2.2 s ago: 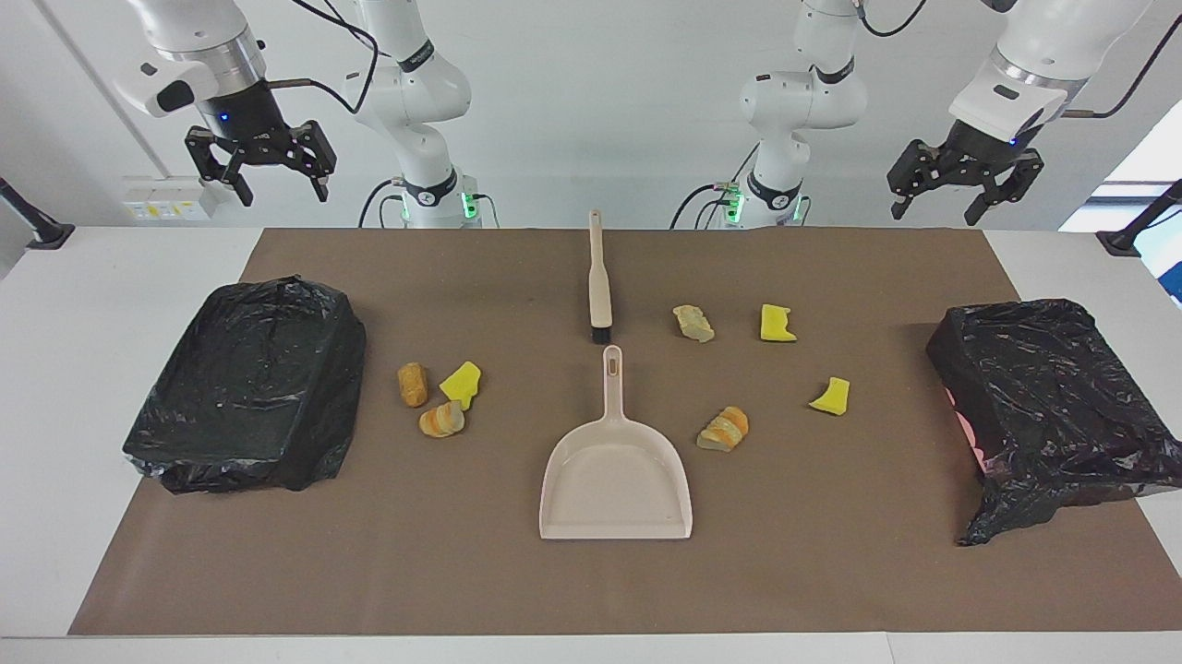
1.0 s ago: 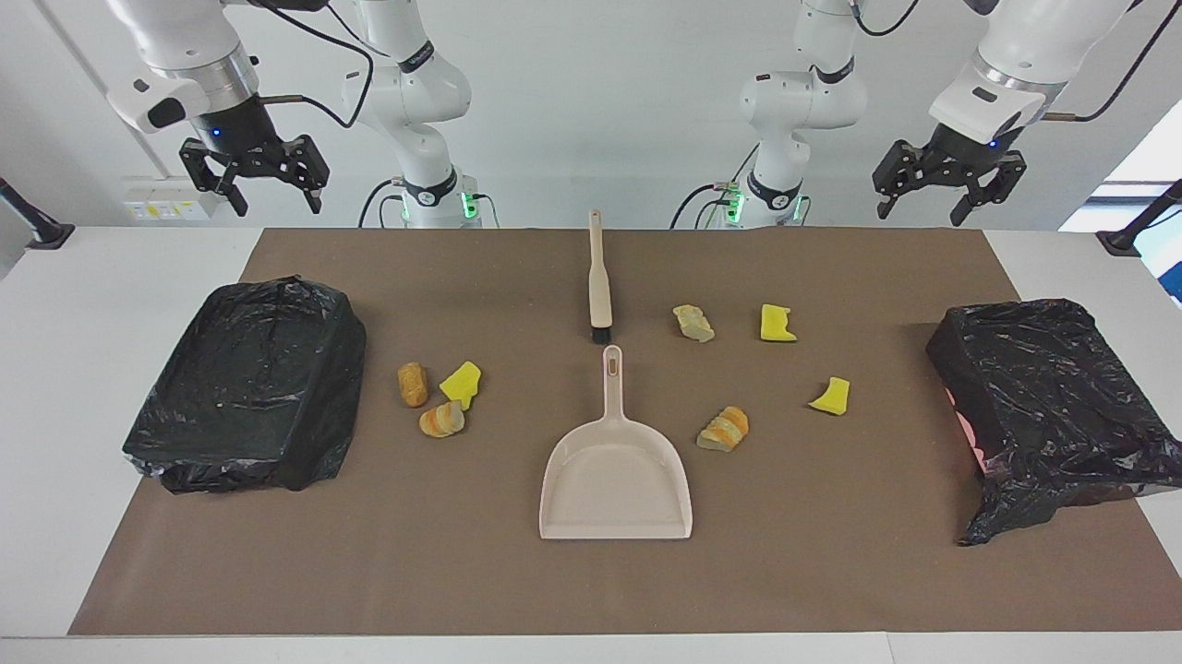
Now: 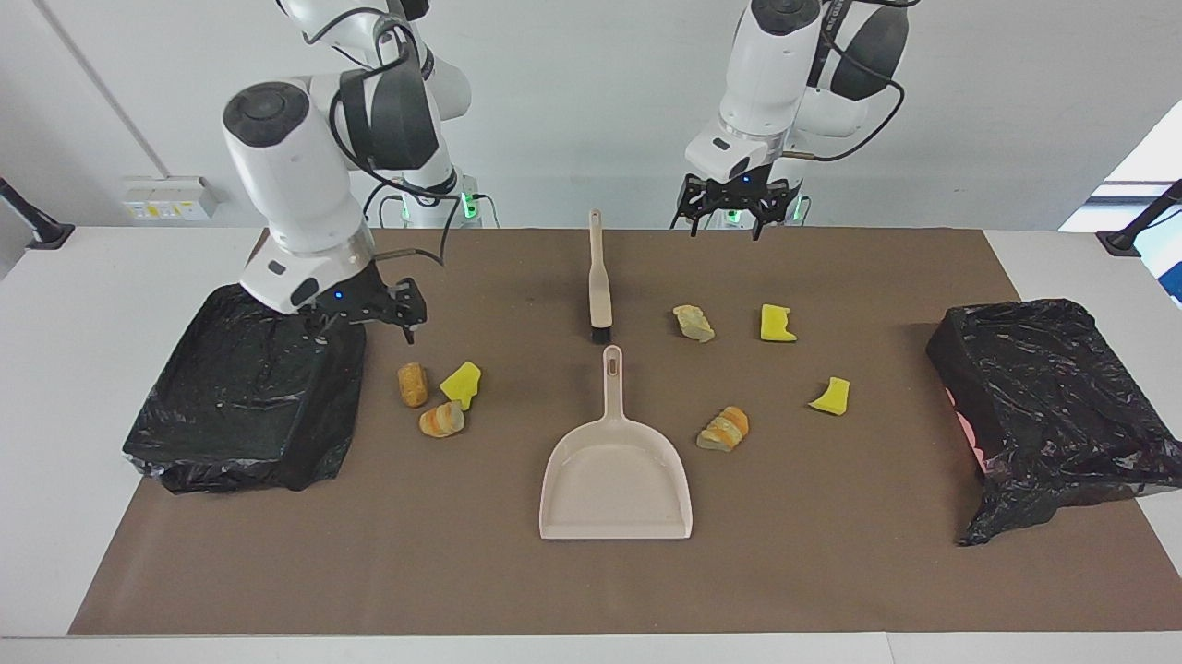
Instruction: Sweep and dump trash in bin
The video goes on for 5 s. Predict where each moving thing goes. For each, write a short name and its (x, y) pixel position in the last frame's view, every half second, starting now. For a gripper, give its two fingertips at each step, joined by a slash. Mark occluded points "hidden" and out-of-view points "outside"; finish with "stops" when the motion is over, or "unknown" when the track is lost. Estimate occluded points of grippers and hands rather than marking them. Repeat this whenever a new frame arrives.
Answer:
beige hand brush: (598, 280) (598, 280) (598, 280) (598, 280) (598, 280) (605, 280) (640, 283) (722, 304) (811, 335) (866, 355) (849, 365)
robot's left gripper: (701, 233)/(758, 236) (629, 226)/(679, 228) (582, 231)/(626, 233) (578, 234)/(621, 237) (576, 243)/(617, 245) (592, 248)/(604, 249) (626, 244)/(638, 243) (686, 259)/(699, 255) (770, 293)/(782, 288) (843, 319)/(856, 315) (828, 324)/(841, 321)
robot's right gripper: (337, 345)/(404, 336) (427, 394)/(488, 387) (478, 399)/(534, 395) (514, 399)/(569, 397) (541, 398)/(595, 395) (542, 399)/(596, 396) (553, 394)/(606, 392) (580, 395)/(633, 392) (583, 390)/(632, 386) (595, 393)/(612, 392) (568, 389)/(584, 380)

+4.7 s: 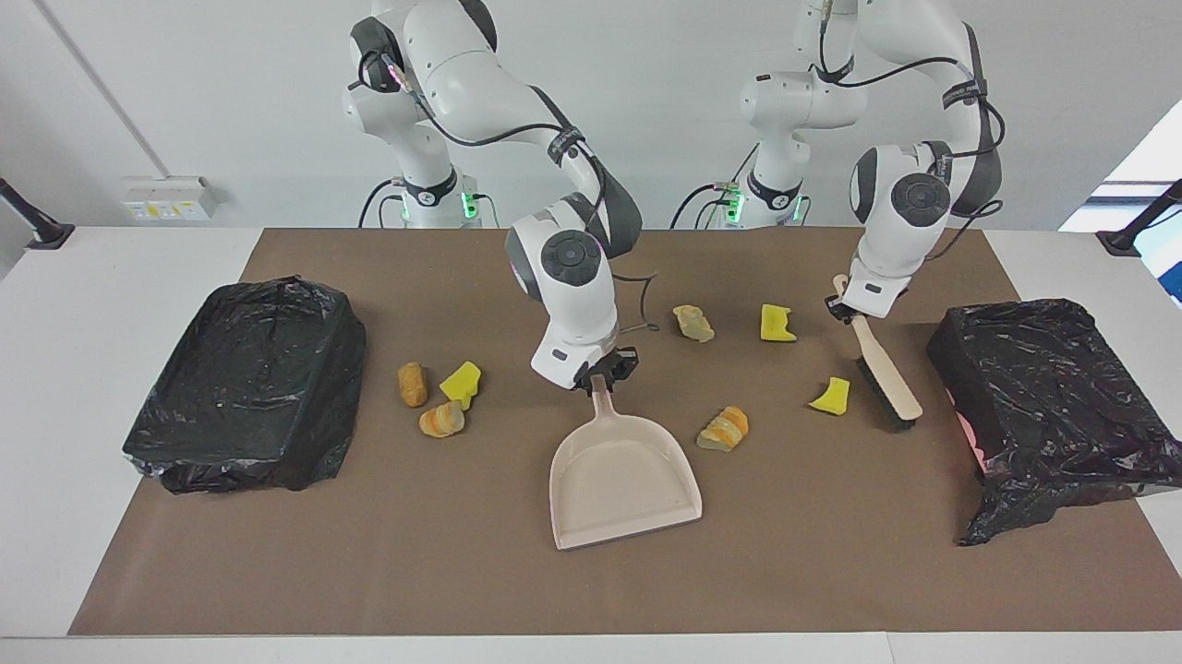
beige dustpan: (621, 469) (616, 435) (606, 402) (598, 379) (598, 373) (597, 371) (606, 357) (613, 350) (608, 339) (601, 330) (599, 328)
beige hand brush: (879, 360) (833, 368) (795, 384) (747, 390) (678, 367) (681, 336) (741, 307) (797, 290) (789, 297) (722, 309) (655, 307)
yellow sponge piece: (831, 397) (807, 406) (777, 422) (720, 422) (647, 392) (632, 379) (644, 362) (652, 352) (646, 342) (631, 331) (600, 322)
yellow sponge piece: (778, 325) (778, 325) (778, 325) hidden (778, 325) (778, 325) (778, 325) (778, 325) (764, 330) (703, 338) (633, 336)
striped croissant piece: (724, 428) (724, 428) (724, 428) (688, 418) (613, 396) (595, 389) (609, 375) (618, 367) (613, 356) (607, 347) (597, 345)
pale bread chunk: (693, 323) (693, 323) (693, 323) (693, 323) (693, 323) (693, 323) (693, 323) (693, 323) (693, 323) (665, 317) (623, 306)
robot's left gripper: (848, 321)/(860, 317) (804, 325)/(816, 321) (765, 343)/(778, 341) (755, 351)/(769, 352) (684, 324)/(696, 328) (676, 297)/(689, 299) (713, 254)/(727, 252) (770, 246)/(783, 241) (767, 259)/(778, 253) (695, 279)/(706, 275) (636, 269)/(648, 269)
robot's right gripper: (591, 393)/(608, 390) (553, 381)/(567, 370) (531, 373)/(539, 358) (528, 353)/(534, 338) (525, 352)/(531, 338) (524, 352)/(530, 338) (528, 350)/(531, 335) (545, 342)/(546, 328) (542, 340)/(544, 326) (533, 320)/(535, 306) (532, 321)/(534, 307)

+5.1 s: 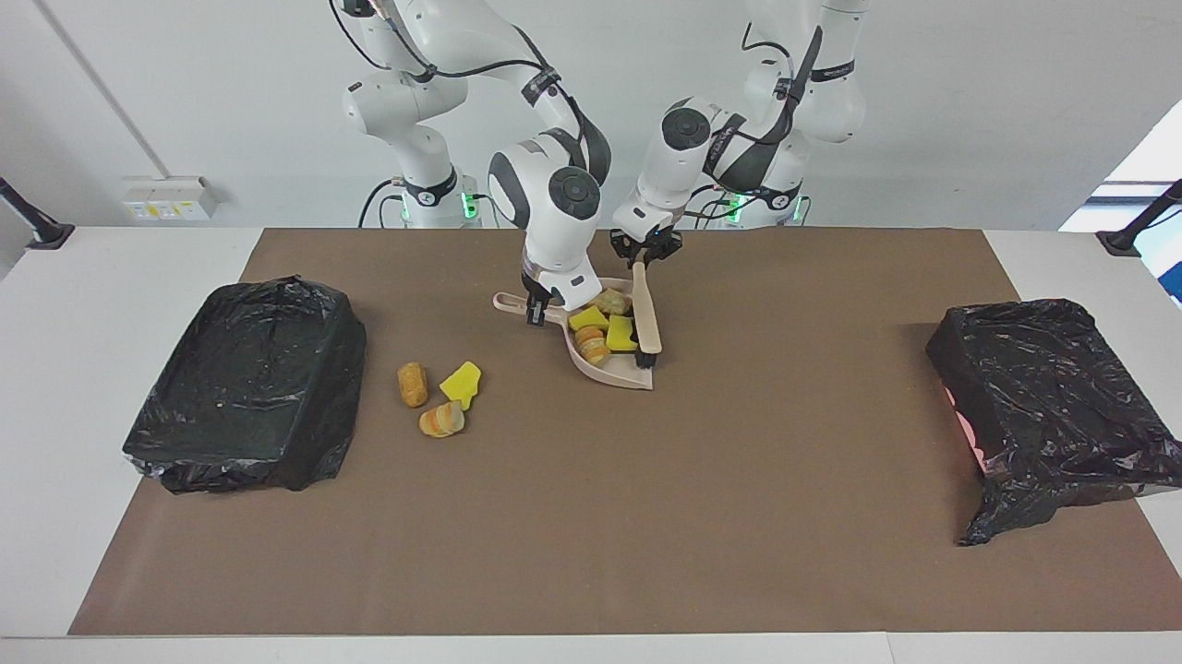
beige dustpan: (598, 328) (584, 355) (513, 374) (377, 385) (250, 355) (186, 345) (185, 326) (186, 302) (213, 292) (339, 326) (503, 379)
beige hand brush: (643, 304) (669, 310) (657, 279) (632, 249) (624, 242) stops
yellow sponge piece: (589, 319) (572, 342) (500, 358) (370, 367) (245, 337) (193, 324) (209, 321) hidden hidden (240, 347) (240, 347)
yellow sponge piece: (621, 334) (608, 360) (535, 380) (396, 394) (275, 363) (229, 352) (271, 339) (287, 337) (295, 336) hidden (295, 336)
striped croissant piece: (593, 345) (574, 368) (493, 385) (350, 398) (225, 370) (179, 358) (242, 346) (273, 323) (290, 310) hidden (290, 310)
pale bread chunk: (613, 303) (599, 325) (536, 341) (412, 354) (291, 324) (240, 313) (244, 312) (268, 336) (281, 349) hidden (281, 349)
robot's left gripper: (629, 267)/(641, 267) (652, 270)/(664, 269) (644, 243)/(656, 241) (618, 219)/(629, 218) (611, 212)/(622, 211) (606, 215)/(627, 214) (609, 236)/(653, 236) (698, 266)/(753, 270) (842, 229)/(912, 233) (881, 241)/(953, 247) (889, 227)/(960, 234)
robot's right gripper: (531, 321)/(533, 307) (513, 333)/(518, 319) (440, 339)/(450, 325) (297, 340)/(312, 326) (154, 313)/(171, 299) (75, 306)/(89, 291) (71, 325)/(72, 307) (39, 291)/(42, 273) (150, 237)/(164, 223) (311, 260)/(330, 253) (484, 303)/(503, 301)

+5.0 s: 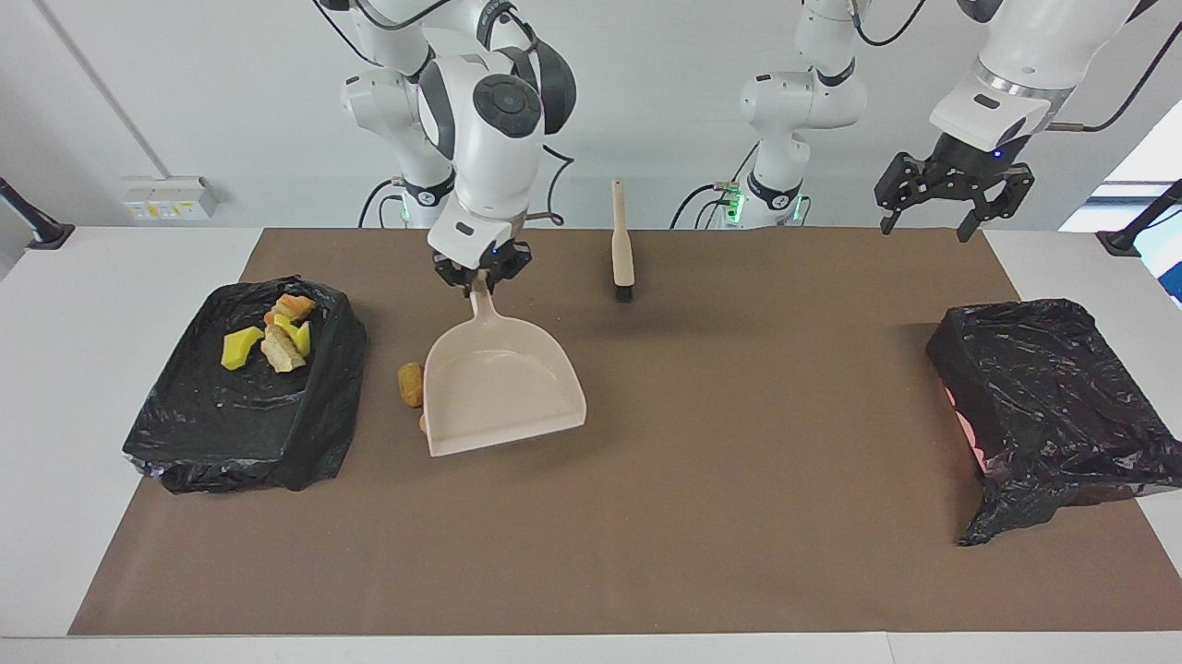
beige dustpan: (499, 376) (582, 439) (620, 462) (633, 463) (645, 465) stops
robot's left gripper: (889, 228)/(960, 234) (886, 219)/(955, 225) (889, 219)/(958, 225) (917, 210)/(986, 214) (911, 210)/(981, 215) (909, 215)/(979, 220) (858, 270)/(927, 278) (775, 316)/(841, 326) (697, 370)/(757, 378) (627, 381)/(681, 389) (618, 384)/(667, 390)
robot's right gripper: (479, 300)/(498, 298) (588, 363)/(607, 364) (617, 386)/(635, 386) (634, 389)/(653, 389) (614, 356)/(668, 355) (592, 279)/(646, 278) (592, 209)/(639, 208) (593, 203)/(636, 204) (598, 207)/(639, 209) (598, 204)/(635, 206) (611, 207)/(623, 208)

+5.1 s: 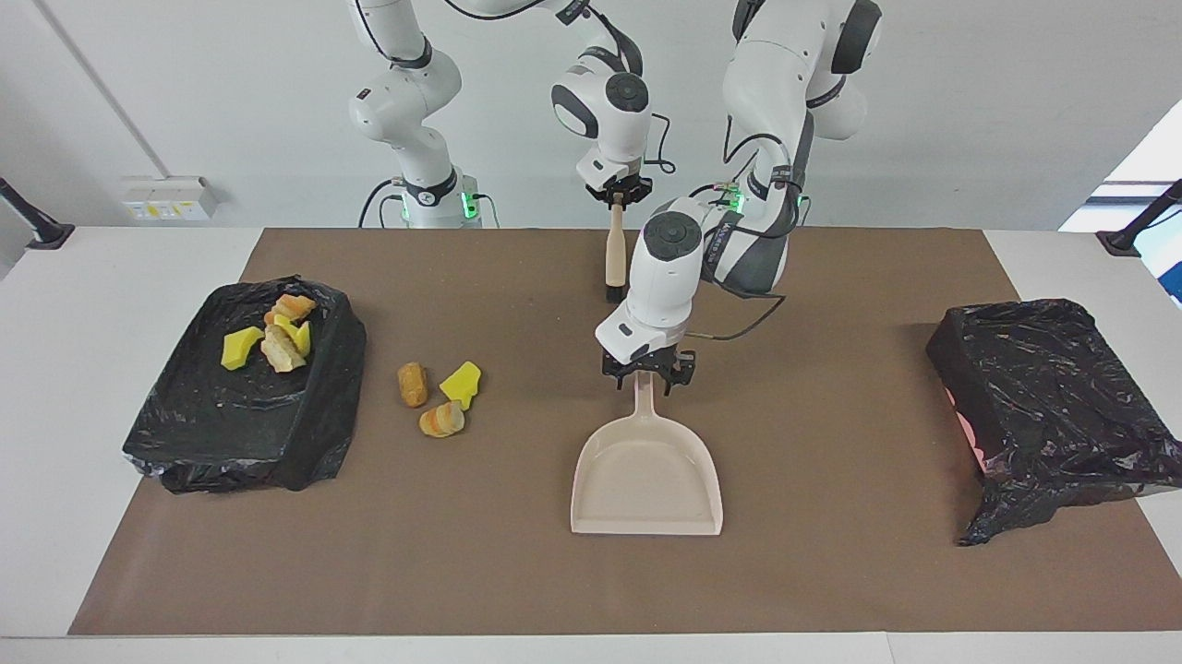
beige dustpan: (645, 465) (644, 463) (643, 460) (630, 447) (616, 422) (611, 383) (604, 375) stops
beige hand brush: (615, 245) (572, 266) (493, 305) (420, 344) (395, 367) (437, 380) (474, 375) (522, 358) (542, 343) (498, 329) (519, 326)
brown bread nugget: (412, 384) (412, 384) (412, 384) (411, 384) (408, 384) (457, 354) (494, 343) (518, 342) (534, 341) (534, 341) (552, 340)
yellow sponge piece: (462, 384) (462, 384) (462, 384) (462, 384) (462, 384) (472, 382) (503, 380) (563, 364) (607, 352) stops
orange and white bread piece: (441, 421) (441, 421) (441, 421) (441, 421) (441, 421) (466, 422) (505, 422) (539, 418) (562, 415) stops
robot's left gripper: (619, 385)/(665, 391) (633, 389)/(651, 391) (647, 384)/(665, 386) (658, 366)/(674, 373) (675, 350)/(685, 363) (679, 342)/(686, 356) stops
robot's right gripper: (612, 207)/(624, 208) (591, 208)/(603, 209) (509, 244)/(522, 246) (405, 300)/(420, 302) (380, 325)/(394, 326) (429, 326)/(444, 327) (498, 316)/(511, 317) (559, 298)/(572, 298) (528, 277)/(542, 278) (498, 271)/(511, 274) (551, 274)/(563, 275)

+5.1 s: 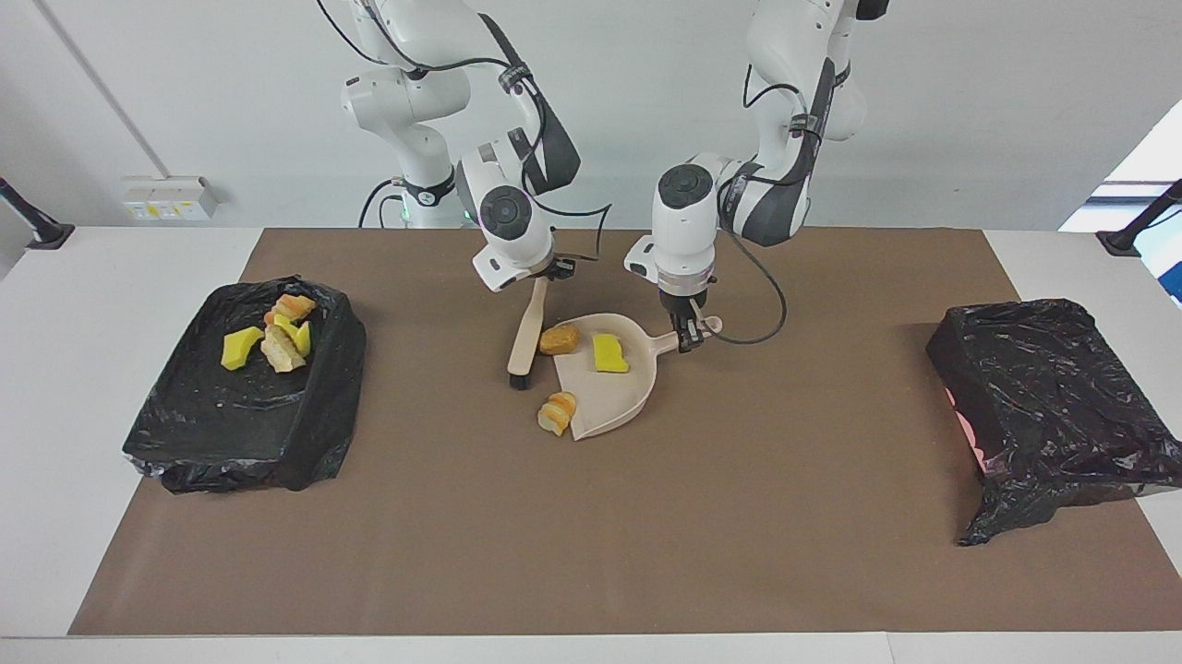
beige dustpan: (611, 371) (622, 377) (624, 380) (626, 379) (636, 375) (713, 371) (830, 365) (954, 354) (1050, 350) (1074, 350) (1117, 345)
beige hand brush: (528, 326) (535, 350) (529, 385) (558, 380) (568, 347) (571, 301) (582, 262) stops
brown bread nugget: (558, 339) (590, 348) (593, 350) (597, 347) (609, 342) (684, 336) (795, 329) (909, 319) (996, 315) (1019, 316) (1053, 323)
yellow sponge piece: (609, 352) (622, 357) (626, 360) (630, 356) (644, 351) (724, 349) (840, 343) (956, 331) (1046, 324) (1072, 323) (1114, 325)
orange and white bread piece: (556, 413) (559, 413) (560, 412) (586, 395) (615, 379) (690, 374) (804, 367) (927, 358) (1021, 354) (1045, 355) (1080, 361)
robot's left gripper: (680, 338)/(686, 351) (691, 343)/(698, 356) (693, 342)/(700, 354) (695, 339)/(702, 352) (703, 340)/(709, 354) (782, 343)/(789, 358) (912, 337)/(921, 352) (1050, 314)/(1066, 328) (1146, 303)/(1165, 316) outside outside
robot's right gripper: (560, 274)/(572, 275) (524, 293)/(538, 292) (493, 351)/(507, 348) (554, 313)/(567, 309) (554, 287)/(568, 286) (561, 233)/(574, 234) (571, 216)/(584, 216) (579, 220)/(591, 221) (573, 222)/(593, 223) (560, 243)/(604, 245) (489, 291)/(541, 298)

